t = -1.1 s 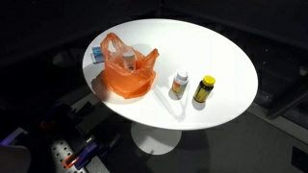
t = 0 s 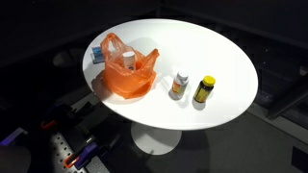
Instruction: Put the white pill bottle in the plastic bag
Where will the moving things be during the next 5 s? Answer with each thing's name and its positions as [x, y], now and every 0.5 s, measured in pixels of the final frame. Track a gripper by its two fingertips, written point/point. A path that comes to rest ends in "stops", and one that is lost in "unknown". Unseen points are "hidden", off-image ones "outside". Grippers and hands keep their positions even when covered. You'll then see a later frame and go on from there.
white pill bottle with orange and yellow label: [180, 84] [180, 84] [180, 84] [180, 84] [180, 84] [180, 84] [180, 84] [180, 84] [181, 77] [175, 61] [161, 50]
gripper: outside [169, 16]/[156, 3] [170, 35]/[161, 22] [171, 37]/[162, 23] [180, 56]/[174, 41] [185, 74]/[179, 60] [183, 83]/[178, 68] [181, 83]/[178, 73] [181, 78]/[178, 71] [179, 49]/[175, 44] [166, 21]/[162, 18]

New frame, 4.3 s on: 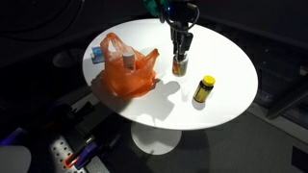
white pill bottle with orange and yellow label: [180, 64] [165, 54] [151, 43] [139, 37] [141, 45] [143, 54] [144, 61] [144, 67] [146, 72] stops
gripper: [180, 60]/[176, 55] [173, 28]/[169, 24] [152, 18]/[148, 15] [136, 33]/[132, 29] [138, 41]/[134, 36] [143, 49]/[139, 45] [140, 59]/[136, 53] [146, 65]/[142, 59] [149, 69]/[145, 63] [147, 70]/[142, 65] [150, 68]/[141, 59]

